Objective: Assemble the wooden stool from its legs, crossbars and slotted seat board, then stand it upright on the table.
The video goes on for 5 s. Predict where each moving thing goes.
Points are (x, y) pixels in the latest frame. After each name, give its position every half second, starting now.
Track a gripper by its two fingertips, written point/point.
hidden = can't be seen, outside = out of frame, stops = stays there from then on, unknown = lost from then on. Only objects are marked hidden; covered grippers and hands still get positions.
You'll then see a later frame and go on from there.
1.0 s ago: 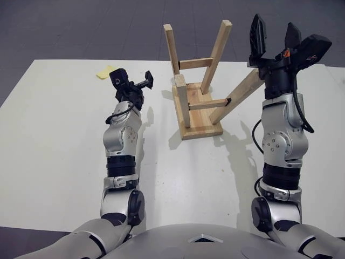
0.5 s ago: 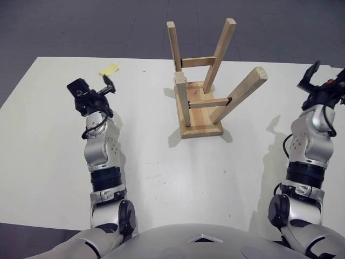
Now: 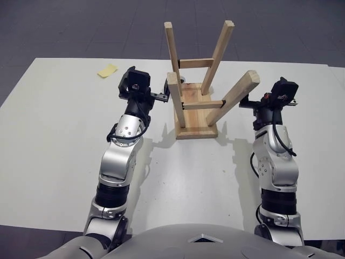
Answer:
wooden stool: (202, 89) (200, 89) (199, 90) (197, 91) (196, 91) (205, 87) (213, 80) (226, 84) (231, 86) stops
left gripper: (132, 67)/(169, 76) (134, 76)/(168, 84) (135, 85)/(168, 92) (97, 106)/(120, 93) (90, 109)/(111, 90) (91, 107)/(112, 89) (91, 107)/(113, 89) (94, 105)/(116, 87) (93, 105)/(115, 87) (96, 100)/(123, 84) (98, 96)/(127, 82)
right gripper: (244, 82)/(282, 77) (237, 88)/(274, 83) (230, 94)/(266, 89) (264, 35)/(285, 44) (238, 58)/(259, 63) (244, 79)/(258, 83) (253, 96)/(259, 101) (245, 117)/(245, 125) (253, 106)/(244, 131) (206, 118)/(227, 117) (184, 115)/(216, 107)

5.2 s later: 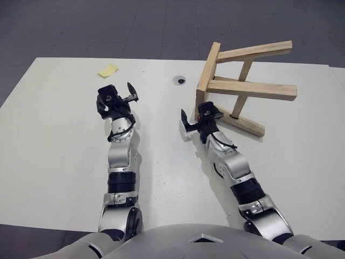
wooden stool: (231, 86) (231, 86) (229, 75) (226, 64) (225, 56) (230, 59) (234, 61) stops
left gripper: (99, 96)/(128, 82) (99, 96)/(128, 82) (98, 96)/(127, 82) (98, 96)/(127, 82) (98, 96)/(127, 82) (98, 95)/(127, 81) (98, 94)/(128, 81) (90, 85)/(122, 70) (80, 74)/(116, 57) (73, 63)/(109, 48) (66, 52)/(103, 38)
right gripper: (182, 109)/(213, 103) (191, 99)/(206, 97) (201, 80)/(213, 83) (211, 62)/(220, 69) (222, 48)/(227, 60) (237, 52)/(233, 71) (251, 55)/(239, 83) (282, 31)/(287, 50) (318, 0)/(344, 6) (324, 6)/(344, 16) (330, 11)/(344, 26)

